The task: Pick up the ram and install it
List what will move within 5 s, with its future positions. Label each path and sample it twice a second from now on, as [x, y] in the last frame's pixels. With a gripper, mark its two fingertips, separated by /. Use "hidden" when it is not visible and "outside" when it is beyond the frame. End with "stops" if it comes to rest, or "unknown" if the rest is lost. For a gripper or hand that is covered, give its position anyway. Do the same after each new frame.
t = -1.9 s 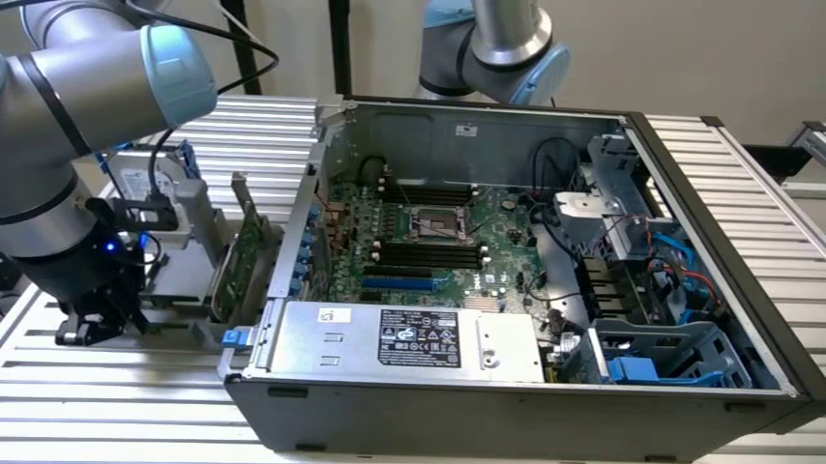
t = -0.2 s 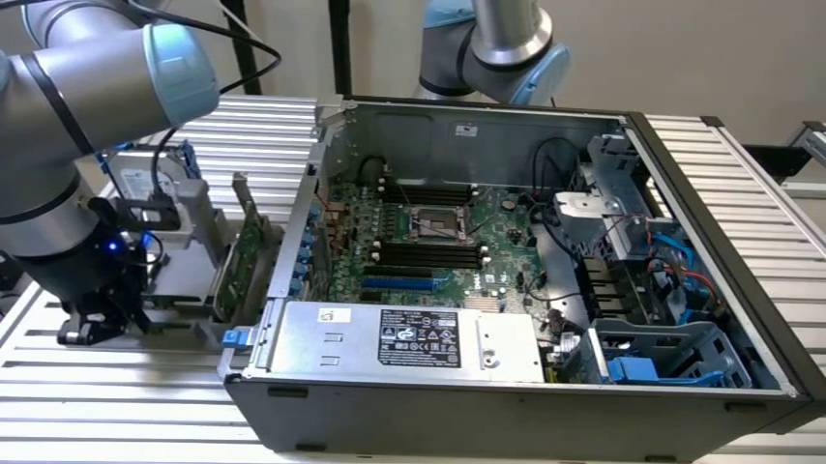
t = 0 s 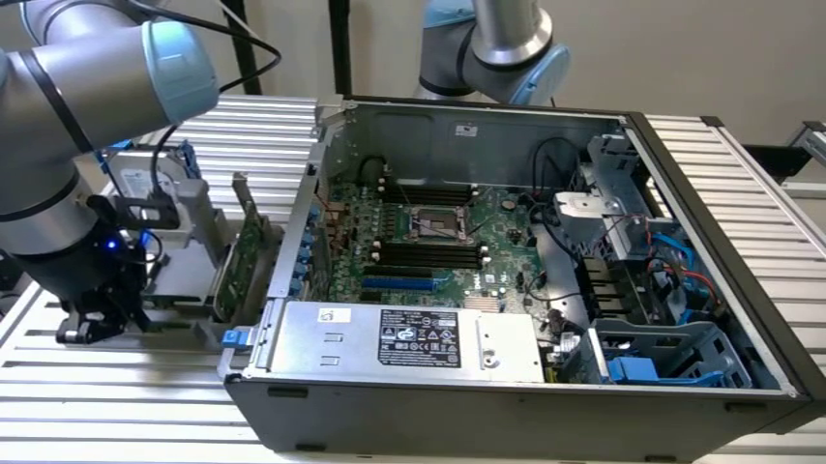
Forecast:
green RAM stick: [136, 329] [133, 324] [128, 317] [123, 309] [114, 298] [110, 285] [110, 271] [114, 256] [127, 241] [141, 225] [155, 209]
gripper: [135, 328]/[135, 328] [133, 324]/[133, 324] [130, 319]/[130, 319] [123, 310]/[123, 310] [114, 298]/[114, 298] [108, 285]/[108, 285] [108, 272]/[108, 272] [116, 257]/[116, 257] [130, 242]/[130, 242] [146, 225]/[146, 225] [165, 209]/[165, 209]

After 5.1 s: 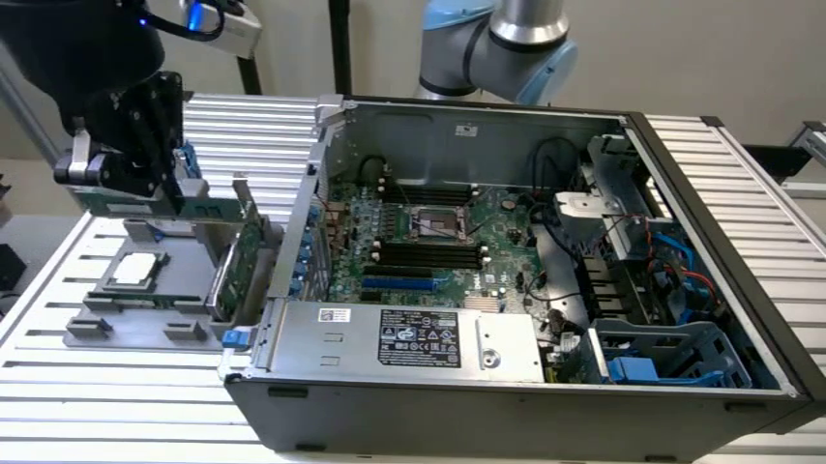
green RAM stick: [157, 206] [186, 204] [215, 201] [244, 199] [272, 197] [297, 196] [324, 197] [352, 198] [379, 200] [391, 196] [403, 192]
gripper: [169, 206]/[169, 206] [193, 198]/[193, 198] [219, 195]/[219, 195] [247, 194]/[247, 194] [275, 194]/[275, 194] [303, 194]/[303, 194] [330, 194]/[330, 194] [358, 196]/[358, 196] [384, 198]/[384, 198] [409, 195]/[409, 195] [421, 189]/[421, 189]

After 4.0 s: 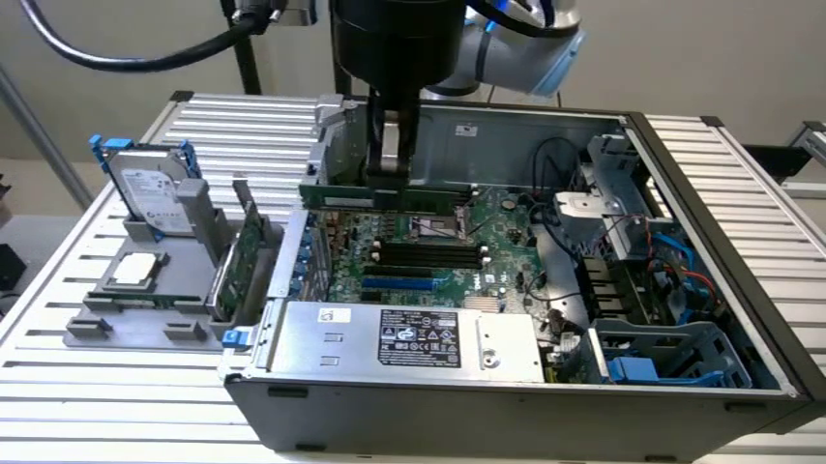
green RAM stick: [379, 200] [391, 196] [403, 192] [415, 188] [427, 184] [430, 186] [432, 187] [435, 188] [439, 192] stops
gripper: [384, 198]/[384, 198] [409, 195]/[409, 195] [421, 189]/[421, 189] [428, 185]/[428, 185] [433, 182]/[433, 182] [436, 180]/[436, 180] [438, 181]/[438, 181] [440, 185]/[440, 185] [446, 190]/[446, 190] stops

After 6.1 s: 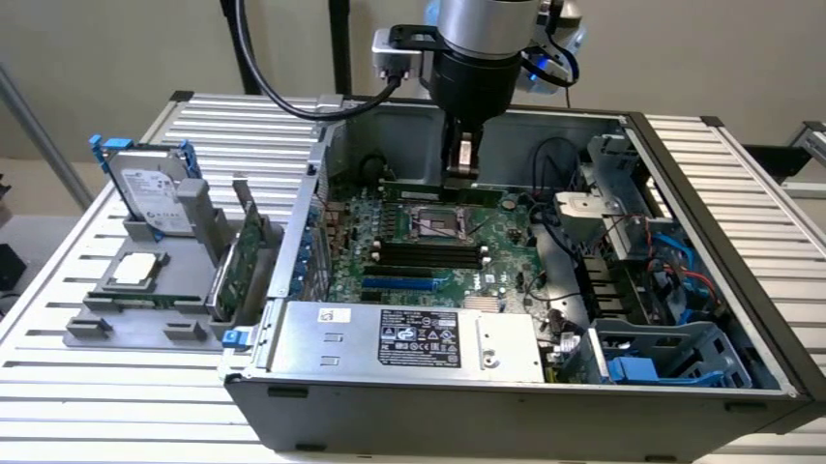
green RAM stick: [443, 195] [443, 195] [442, 195] [440, 195] [439, 196] [435, 200] [433, 205] [432, 213] [431, 224] [432, 231] [432, 237]
gripper: [447, 194]/[447, 194] [447, 194]/[447, 194] [446, 195]/[446, 195] [445, 194]/[445, 194] [444, 194]/[444, 194] [440, 198]/[440, 198] [438, 204]/[438, 204] [436, 212]/[436, 212] [436, 223]/[436, 223] [437, 229]/[437, 229] [436, 234]/[436, 234]

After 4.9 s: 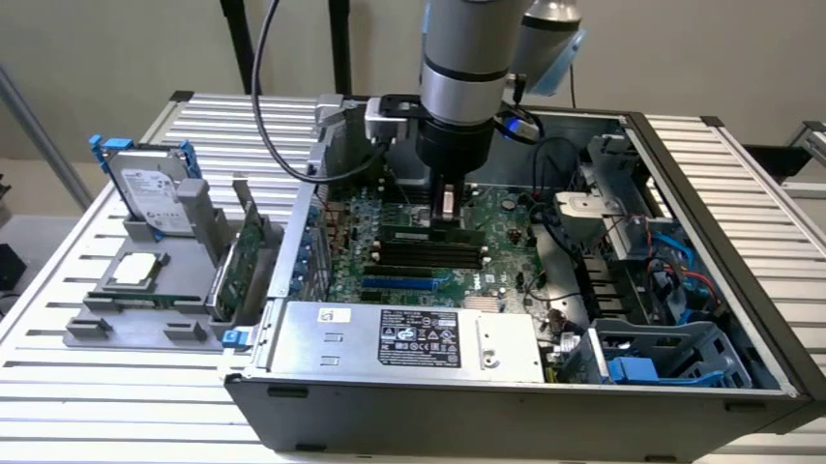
gripper: [436, 233]/[436, 233] [436, 238]/[436, 238] [435, 243]/[435, 243] [436, 247]/[436, 247] stops

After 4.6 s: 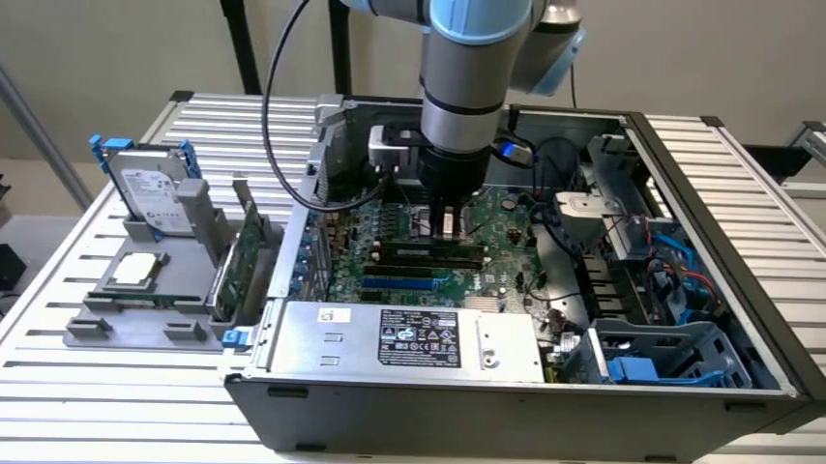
gripper: [436, 251]/[436, 251] [436, 251]/[436, 251] [436, 251]/[436, 251] [434, 251]/[434, 251] [434, 252]/[434, 252] [434, 252]/[434, 252] [434, 223]/[437, 271] [435, 217]/[437, 266] [436, 241]/[436, 241] stops

